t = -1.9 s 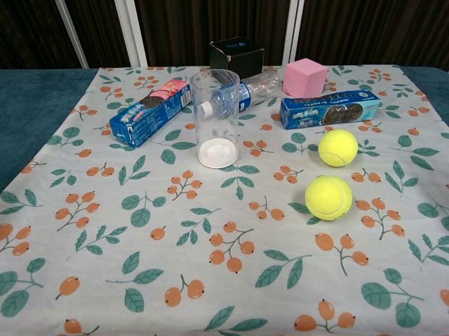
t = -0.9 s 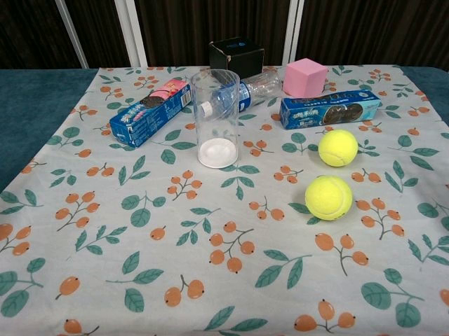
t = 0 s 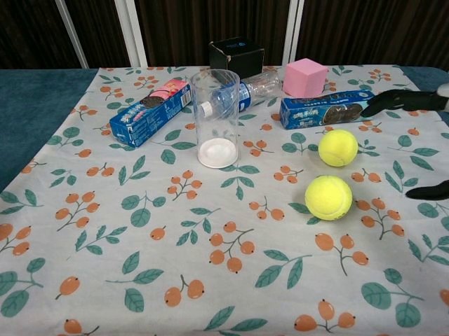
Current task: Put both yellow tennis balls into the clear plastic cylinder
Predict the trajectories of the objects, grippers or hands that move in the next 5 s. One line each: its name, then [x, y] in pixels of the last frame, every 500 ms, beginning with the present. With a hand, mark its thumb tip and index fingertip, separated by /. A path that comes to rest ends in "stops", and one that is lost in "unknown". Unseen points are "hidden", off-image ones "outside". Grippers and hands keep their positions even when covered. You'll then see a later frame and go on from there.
yellow tennis ball: [328, 197] [328, 197] [328, 197] [327, 198] [321, 197] [330, 155] [310, 46] [252, 42] [226, 49] [220, 117] [218, 139]
right robot hand: [408, 194]/[362, 114] [348, 216]/[309, 145] [348, 236]/[309, 169] [330, 230]/[300, 181] [314, 217]/[296, 187] [323, 175]/[305, 146] [301, 66]/[286, 37] [242, 57]/[230, 32] [216, 63]/[203, 37] [218, 76]/[202, 38] [305, 83]/[285, 39]

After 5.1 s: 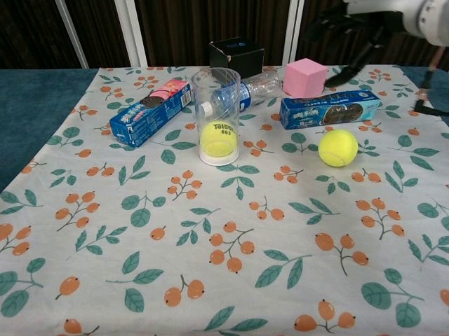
yellow tennis ball: [338, 148] [338, 148] [338, 148] [338, 148] [337, 149] [334, 142] [326, 90] [287, 33] [236, 35] [218, 74] [218, 108]
right robot hand: [326, 84]/[306, 40] [381, 139]/[361, 91] [361, 162]/[342, 115] [342, 170]/[324, 126] [332, 171]/[316, 134] [325, 162]/[315, 135] [315, 112]/[306, 84] [276, 58]/[267, 27] [226, 59]/[217, 27] [207, 76]/[195, 41] [235, 66]/[220, 27]

